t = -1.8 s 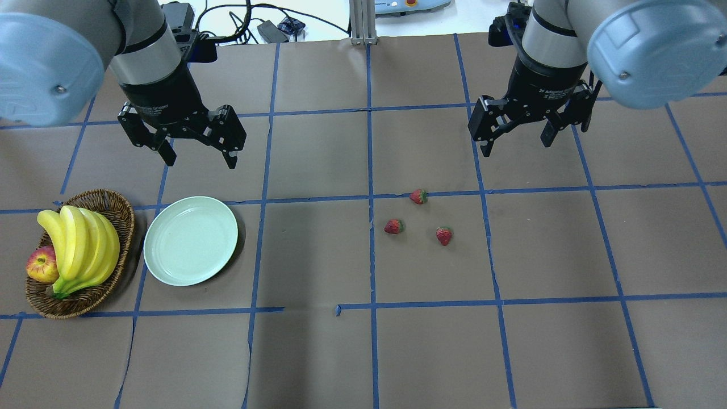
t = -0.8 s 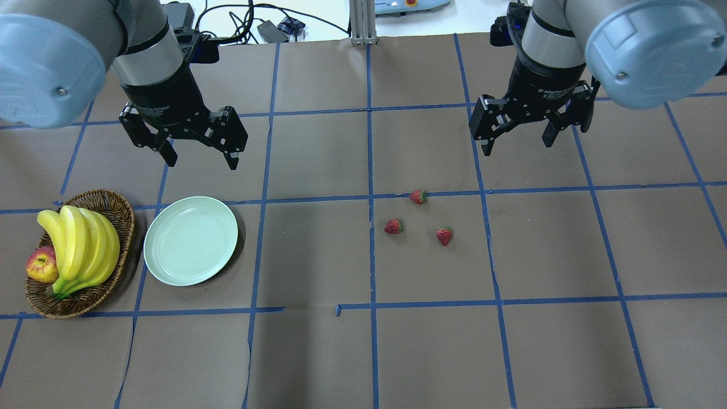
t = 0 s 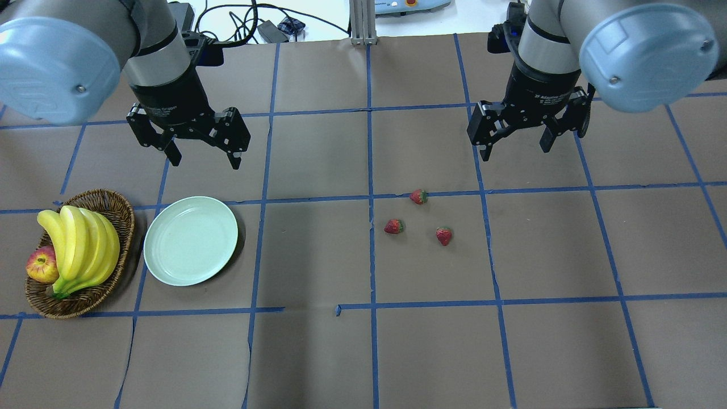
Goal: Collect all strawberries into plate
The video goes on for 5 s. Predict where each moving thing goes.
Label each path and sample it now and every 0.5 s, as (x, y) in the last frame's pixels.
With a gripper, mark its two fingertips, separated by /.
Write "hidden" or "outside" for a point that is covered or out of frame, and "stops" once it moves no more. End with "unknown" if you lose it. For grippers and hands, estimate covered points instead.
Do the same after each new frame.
red strawberry: (419, 197) (419, 197) (419, 197) (419, 197) (419, 197) (419, 197) (419, 197) (419, 197) (420, 198) (420, 197) (413, 178)
robot's right gripper: (486, 156)/(541, 149) (473, 160)/(526, 153) (458, 158)/(508, 151) (425, 168)/(469, 163) (409, 187)/(449, 180) (407, 198)/(442, 192) (407, 203)/(439, 197) (410, 206)/(436, 200) (412, 206)/(433, 202) (417, 204)/(428, 201) (412, 183)/(423, 180)

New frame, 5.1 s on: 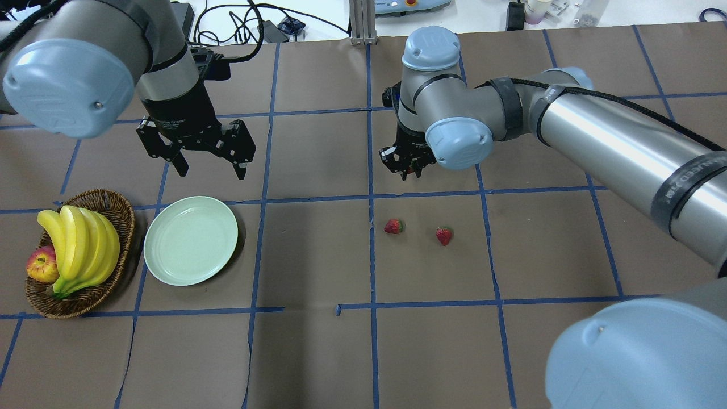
red strawberry: (409, 168) (373, 174) (354, 196) (346, 210) (342, 212) stops
robot's right gripper: (406, 178)/(418, 175) (370, 186)/(383, 183) (353, 209)/(365, 207) (348, 220)/(359, 217) (339, 226)/(360, 221) (339, 209)/(378, 198) (387, 199)/(429, 186) (426, 194)/(471, 188) (438, 202)/(483, 204) (425, 221)/(467, 228) (426, 229)/(465, 235)

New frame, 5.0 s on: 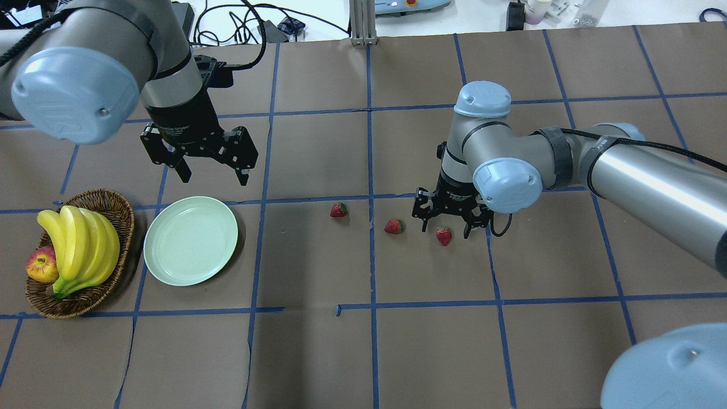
red strawberry: (444, 235) (444, 235) (443, 233) (430, 208) (417, 183) (391, 200) (364, 224) (346, 239) stops
robot's right gripper: (426, 228)/(465, 235) (427, 237)/(465, 243) (434, 242)/(456, 245) (438, 233)/(451, 234) (416, 192)/(430, 192) (365, 211)/(379, 210) (344, 238)/(357, 237) (339, 250)/(352, 249) (334, 250)/(354, 249) (332, 224)/(375, 218) (367, 214)/(406, 200)

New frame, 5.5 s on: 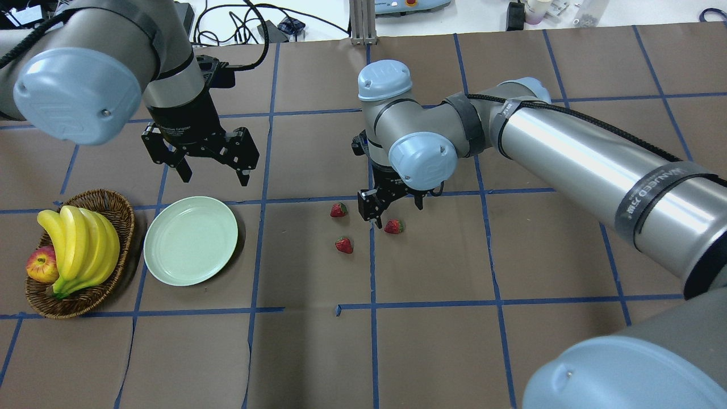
red strawberry: (393, 226) (393, 226) (393, 226) (395, 223) (392, 216) (371, 211) (350, 206) (331, 220) (315, 236) (308, 242) (306, 246)
robot's left gripper: (192, 179)/(245, 182) (194, 181)/(246, 184) (193, 182)/(246, 185) (194, 178)/(246, 181) (195, 178)/(247, 181) (185, 172)/(238, 174) (156, 168)/(208, 167) (155, 171)/(205, 171) (157, 176)/(207, 177) stops
robot's right gripper: (383, 231)/(420, 214) (383, 238)/(418, 222) (390, 239)/(411, 229) (394, 233)/(406, 228) (388, 209)/(400, 204) (367, 202)/(380, 198) (341, 222)/(354, 218) (321, 242)/(333, 237) (311, 251)/(323, 246) (306, 255)/(319, 250) (295, 251)/(327, 240)

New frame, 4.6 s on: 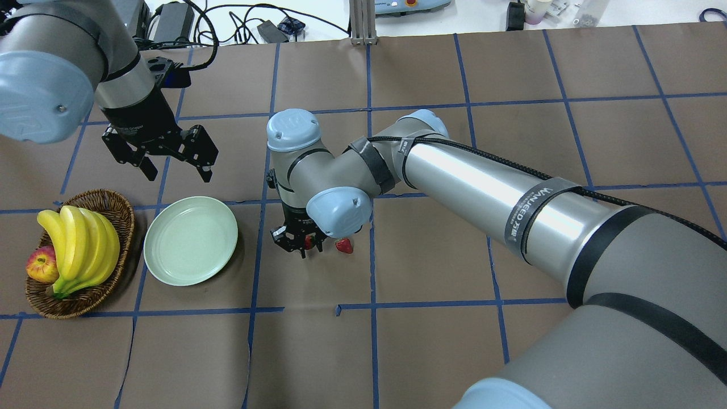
robot's left gripper: (157, 178)/(208, 178) (158, 178)/(208, 179) (159, 174)/(210, 175) (186, 174)/(233, 177) (238, 184)/(281, 190) (254, 194)/(295, 202) (260, 210)/(298, 220) (263, 223)/(299, 235) (271, 237)/(304, 249) (280, 246)/(309, 258) (288, 248)/(312, 257)
robot's right gripper: (306, 254)/(319, 249) (292, 250)/(328, 237) (311, 226)/(354, 212) (397, 182)/(444, 167) (461, 157)/(511, 144) (471, 155)/(521, 143) (470, 155)/(521, 144) (469, 159)/(519, 148) (468, 162)/(518, 152) stops

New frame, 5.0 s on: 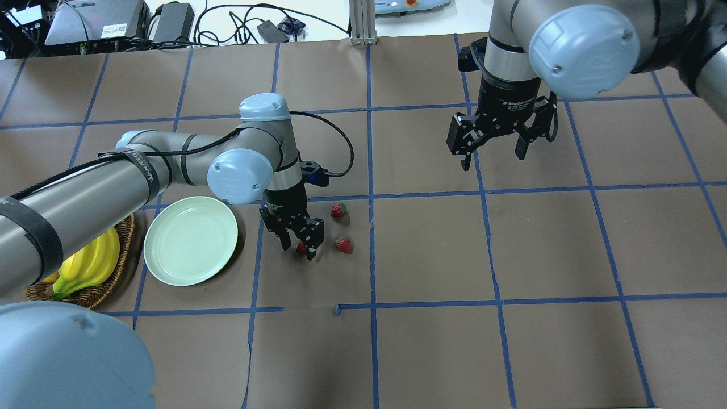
red strawberry: (306, 247) (304, 248) (300, 245) (289, 231) (218, 220) (180, 229) (171, 242) stops
robot's left gripper: (287, 247)/(312, 257) (292, 250)/(311, 257) (294, 249)/(305, 253) (276, 230)/(287, 235) (211, 215)/(221, 219) (157, 236)/(166, 241) (148, 231)/(171, 244) (168, 204)/(203, 215) (229, 191)/(269, 195) (288, 190)/(327, 184) (316, 206)/(353, 198)

